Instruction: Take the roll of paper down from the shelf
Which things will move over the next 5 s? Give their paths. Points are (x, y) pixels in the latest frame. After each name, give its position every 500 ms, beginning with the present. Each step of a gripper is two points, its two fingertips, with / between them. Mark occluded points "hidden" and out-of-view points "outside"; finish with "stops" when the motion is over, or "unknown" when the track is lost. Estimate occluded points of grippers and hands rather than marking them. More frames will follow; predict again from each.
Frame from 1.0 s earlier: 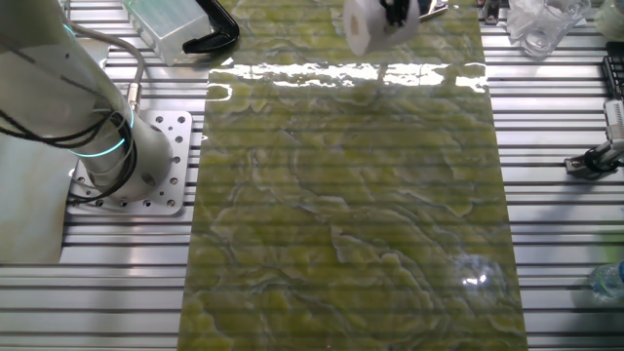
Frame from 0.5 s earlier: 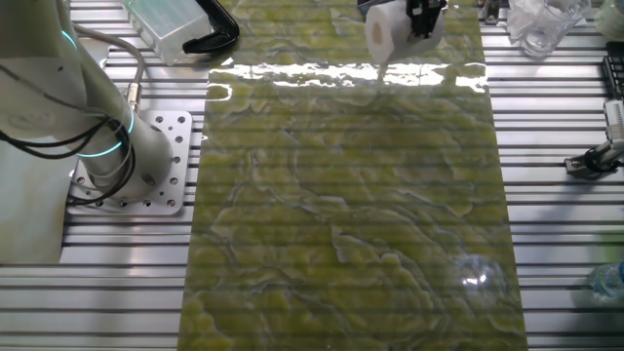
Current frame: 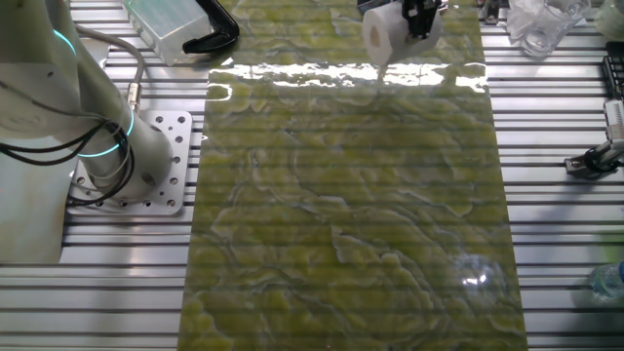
white paper roll: (402, 30) (403, 30) (404, 66) (407, 96) (412, 102) (411, 106) (411, 104) (411, 103) (412, 111) (416, 127) (415, 134)
gripper: (395, 12)/(409, 41) (398, 12)/(406, 41) (407, 40)/(408, 72) (405, 79)/(406, 112) (408, 85)/(417, 118) (407, 86)/(416, 118) (409, 83)/(414, 116) (410, 83)/(414, 116) (408, 96)/(412, 129) (412, 107)/(414, 139) (414, 116)/(415, 148)

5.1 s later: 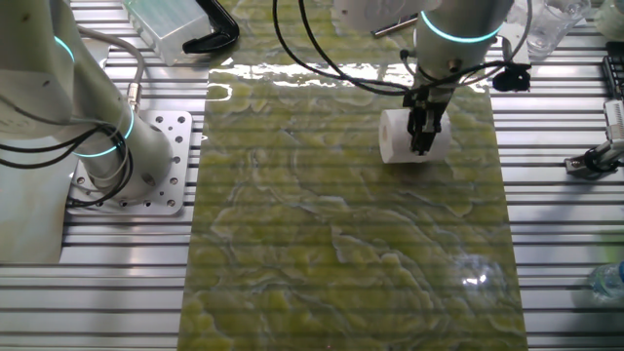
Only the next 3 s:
gripper: (413, 116)/(414, 149) (414, 119)/(415, 151) (414, 121)/(415, 152) (412, 119)/(415, 153) (413, 111)/(417, 157) (410, 94)/(416, 142) (406, 79)/(411, 125)

